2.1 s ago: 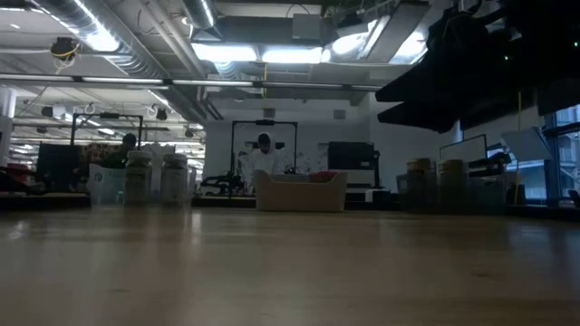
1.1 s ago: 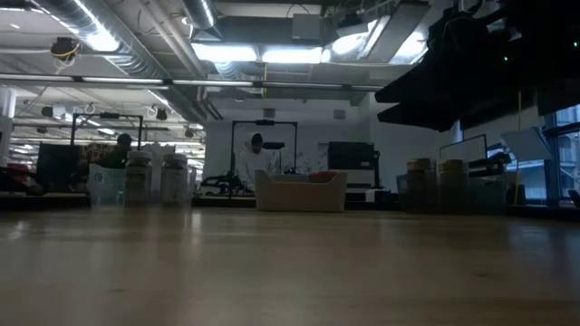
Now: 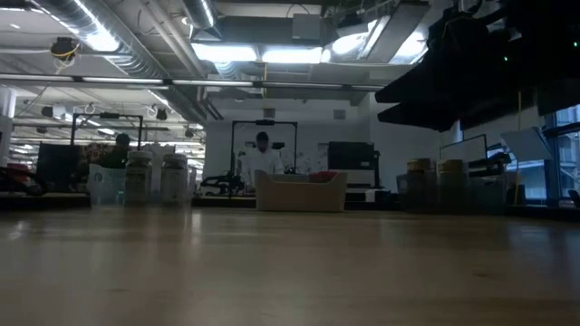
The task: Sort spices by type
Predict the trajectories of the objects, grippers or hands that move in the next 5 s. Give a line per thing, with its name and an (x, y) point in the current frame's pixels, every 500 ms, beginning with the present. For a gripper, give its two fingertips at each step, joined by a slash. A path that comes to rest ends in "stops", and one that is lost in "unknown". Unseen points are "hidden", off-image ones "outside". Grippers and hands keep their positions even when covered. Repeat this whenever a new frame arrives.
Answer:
red spice tin with yellow band: hidden hidden hidden (155, 103) (245, 95) (280, 107) (294, 134) (295, 155) (296, 177) (298, 189) (300, 189)
robot's left gripper: outside outside outside (163, 98)/(157, 78) (236, 94)/(244, 82) (270, 106)/(282, 100) (283, 130)/(295, 128) (280, 160)/(292, 162) (287, 175)/(298, 177) (287, 179)/(301, 182) (291, 155)/(303, 158)
robot's right gripper: (375, 100)/(378, 119) (375, 100)/(378, 119) (377, 100)/(378, 121) (378, 103)/(379, 125) (378, 103)/(380, 125) (379, 107)/(380, 127) (378, 110)/(381, 129) (380, 115)/(383, 133) stops

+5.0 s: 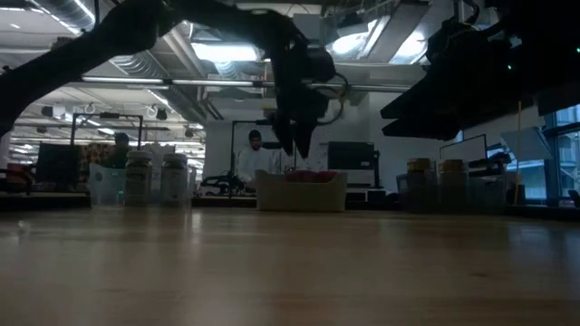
robot's left gripper: (291, 155)/(303, 158) (298, 82)/(311, 77) (274, 28)/(279, 19) (234, 21)/(230, 3) (225, 14)/outside (213, 34)/(202, 19) (207, 35)/(193, 19) (207, 35)/(193, 19) (211, 22)/(197, 11) stops
robot's right gripper: (380, 116)/(383, 133) (380, 116)/(384, 135) (389, 118)/(389, 145) (376, 101)/(377, 129) (342, 27)/(347, 59) outside outside outside outside outside outside

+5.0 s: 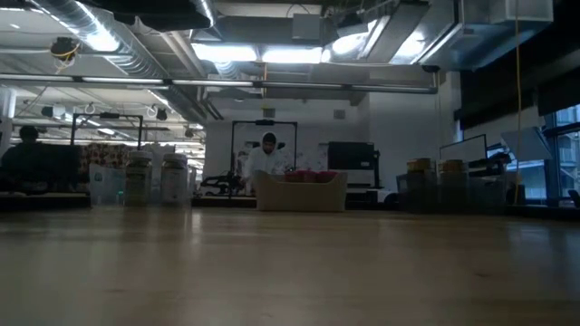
robot's right gripper: outside outside outside outside outside outside outside outside outside outside (527, 113)/(528, 124)

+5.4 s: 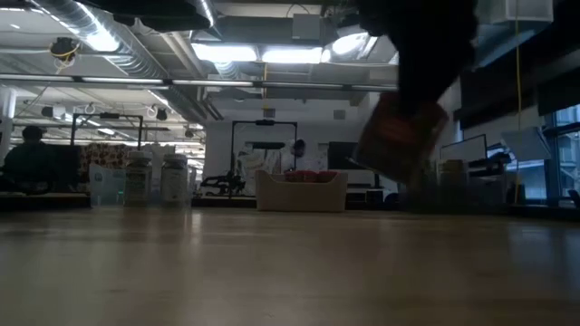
red spice tin: (399, 137) (340, 108) (301, 103) (288, 100) (273, 87) (279, 118) (286, 152) (285, 172) (285, 188) stops
robot's right gripper: (407, 114)/(419, 119) (343, 91)/(360, 96) (300, 88)/(316, 93) (288, 88)/(303, 94) (278, 72)/(293, 80) (283, 106)/(299, 112) (284, 145)/(300, 148) (280, 167)/(297, 169) (275, 170)/(296, 173) (277, 148)/(297, 152) (298, 105)/(317, 112)

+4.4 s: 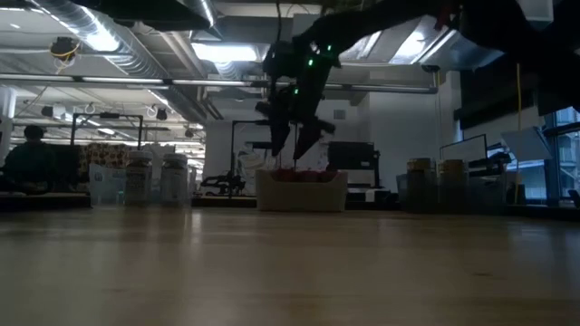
robot's left gripper: (210, 24)/(195, 17) (210, 25)/(195, 18) (210, 25)/(195, 18) (209, 26)/(194, 19) (209, 27)/(194, 19) (210, 24)/(195, 16) (213, 12)/(200, 0) stops
robot's right gripper: (275, 158)/(295, 162) (291, 111)/(310, 118) (338, 80)/(350, 89) (436, 16)/(440, 43) outside outside outside stops

